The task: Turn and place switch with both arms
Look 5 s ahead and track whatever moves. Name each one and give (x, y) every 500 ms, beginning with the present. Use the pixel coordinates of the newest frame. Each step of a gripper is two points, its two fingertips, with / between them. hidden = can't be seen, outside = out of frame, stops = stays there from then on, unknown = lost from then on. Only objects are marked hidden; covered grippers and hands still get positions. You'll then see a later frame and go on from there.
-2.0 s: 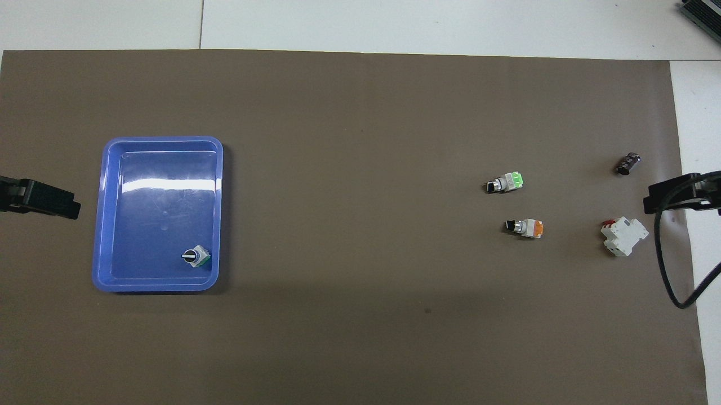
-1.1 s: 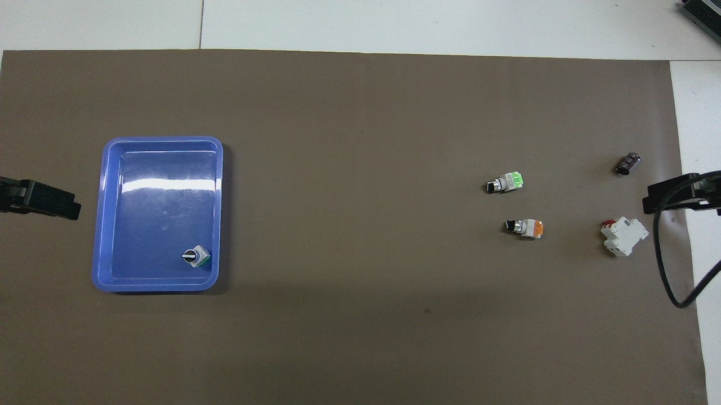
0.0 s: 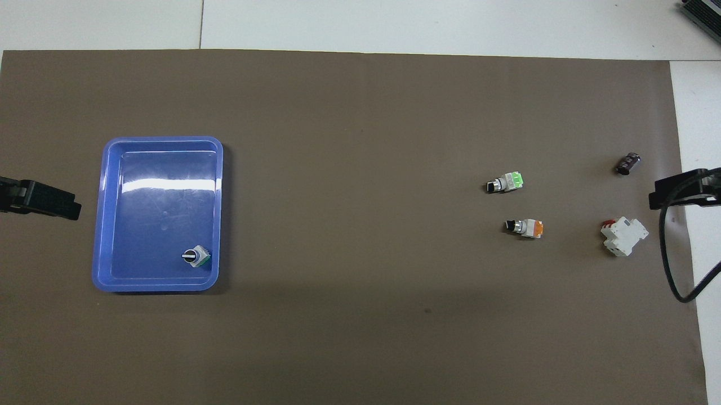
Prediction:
white and orange selector switch: (524, 228) (524, 228) (524, 228) (524, 228) (524, 228) (524, 228) (520, 234) (499, 227) (470, 227) (393, 240) (318, 229)
robot's left gripper: (72, 211)/(6, 204) (72, 211)/(6, 204) (72, 212)/(7, 205) (73, 214)/(8, 207) (73, 214)/(8, 207) (74, 214)/(8, 208) (74, 215)/(8, 208) (74, 215)/(8, 208) (97, 216)/(38, 209) (152, 209)/(106, 220) (203, 202)/(167, 239)
robot's right gripper: outside/(655, 202) (682, 194)/(618, 179) (619, 198)/(569, 180) (567, 212)/(532, 185) (546, 232)/(525, 198) (541, 241)/(525, 206) (531, 235)/(524, 219) (510, 231)/(504, 214) (477, 233)/(471, 212) (407, 255)/(400, 229) (332, 242)/(332, 213)

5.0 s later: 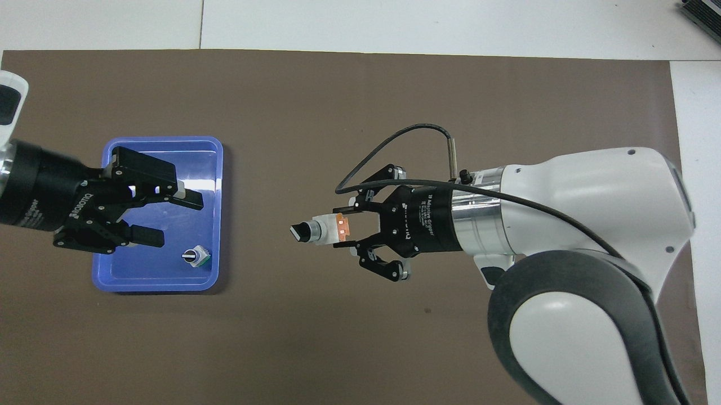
white and orange selector switch: (321, 230) (287, 218) (274, 210) (273, 210) (276, 207) (275, 206) (275, 207) (274, 212) (275, 216) stops
robot's left gripper: (199, 202)/(163, 238) (243, 193)/(224, 227) (262, 199)/(243, 231) (251, 196)/(240, 216) (247, 199)/(244, 205) (245, 197)/(243, 203) (247, 198)/(243, 203) (247, 204)/(243, 207) (251, 210)/(247, 211) (256, 214)/(251, 213) (256, 217)/(252, 213)
robot's right gripper: (336, 243)/(335, 214) (299, 232)/(301, 204) (288, 226)/(291, 198) (288, 226)/(291, 198) (290, 223)/(292, 195) (288, 221)/(291, 192) (288, 222)/(290, 193) (287, 227)/(289, 199) (288, 232)/(290, 204) stops

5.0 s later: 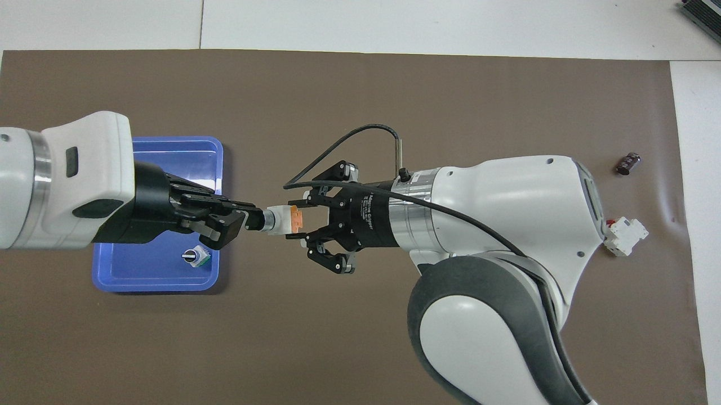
white and orange selector switch: (277, 219) (275, 223) (274, 224) (269, 223) (244, 221) (205, 214) (169, 211) (166, 221) (179, 233) (188, 240) (188, 240)
robot's left gripper: (256, 216)/(252, 213) (254, 222)/(251, 218) (253, 223)/(250, 219) (249, 229)/(246, 224) (224, 228)/(221, 223) (178, 217)/(175, 212) (154, 216)/(151, 212) (150, 219)/(149, 214) (163, 236)/(163, 232) (178, 243)/(179, 231) (156, 257)/(150, 218)
robot's right gripper: (290, 234)/(292, 207) (289, 238)/(290, 210) (288, 239)/(290, 211) (295, 235)/(297, 203) (342, 244)/(338, 180) (438, 211)/(416, 155) (561, 186)/(513, 160) (679, 183)/(618, 171) (697, 198)/(633, 186) (699, 207)/(635, 194) (697, 207)/(633, 194)

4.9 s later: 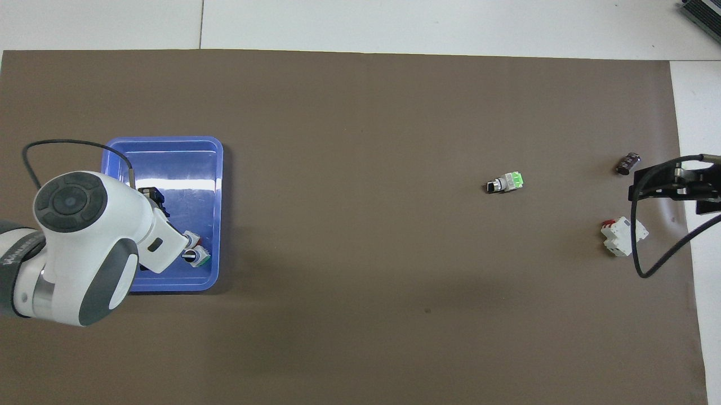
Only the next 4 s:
robot's left gripper: (166, 248)/(165, 218) (136, 267)/(105, 233) (119, 228)/(67, 208) (90, 185)/(28, 168) (63, 186)/outside (63, 214)/(0, 203) (58, 210)/outside (68, 208)/(4, 200) (66, 210)/(1, 203)

